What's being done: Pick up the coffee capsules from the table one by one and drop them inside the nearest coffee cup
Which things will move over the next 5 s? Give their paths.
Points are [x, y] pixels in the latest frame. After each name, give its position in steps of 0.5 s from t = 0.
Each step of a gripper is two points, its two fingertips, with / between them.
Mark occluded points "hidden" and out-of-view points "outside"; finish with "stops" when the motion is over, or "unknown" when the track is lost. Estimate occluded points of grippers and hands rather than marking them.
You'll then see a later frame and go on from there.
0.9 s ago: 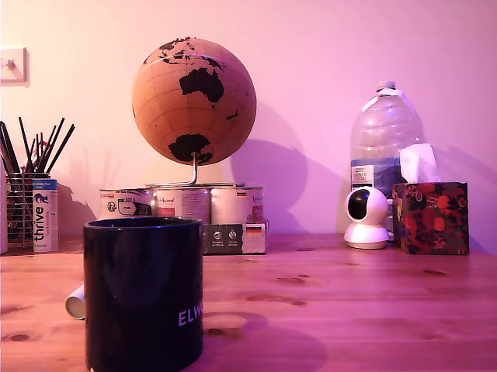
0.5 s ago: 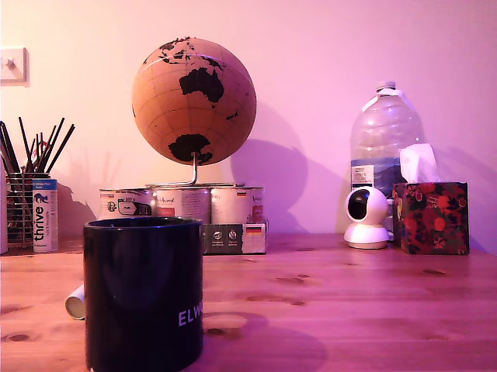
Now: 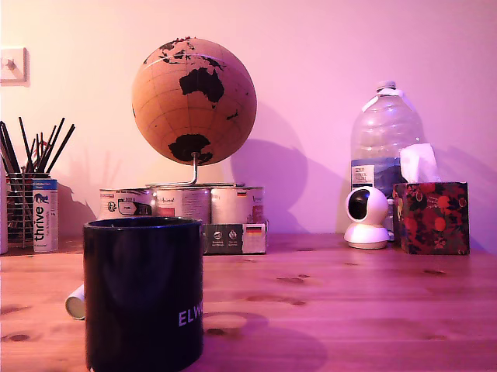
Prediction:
white cylindrical coffee capsule: [90, 297] [90, 297] [90, 297] [90, 297] [90, 297] [90, 297] [90, 297] [88, 284] [83, 251] [79, 217] [82, 167]
gripper: outside outside/[34, 126] [24, 178]/[59, 170] [40, 218]/[79, 211] [35, 269]/[80, 261] [58, 286]/[102, 279] [70, 305]/[114, 298] [73, 305]/[111, 300] [84, 307]/[102, 303] [77, 242]/[94, 236] [82, 174]/[97, 164]

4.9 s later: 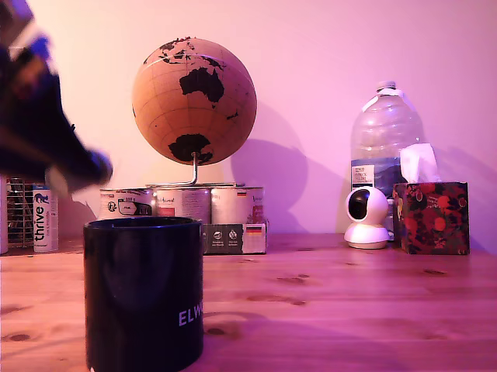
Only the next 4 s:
white cylindrical coffee capsule: [79, 173] [94, 145] [131, 153] [149, 188] hidden hidden hidden hidden hidden
gripper: [81, 185]/[96, 176] [89, 169]/[103, 158] [124, 193]/[138, 186] [147, 218]/[162, 214] [148, 222]/[163, 219] [138, 223]/[174, 216] [137, 134]/[145, 132] [100, 106]/[100, 106] [23, 116]/[23, 116]

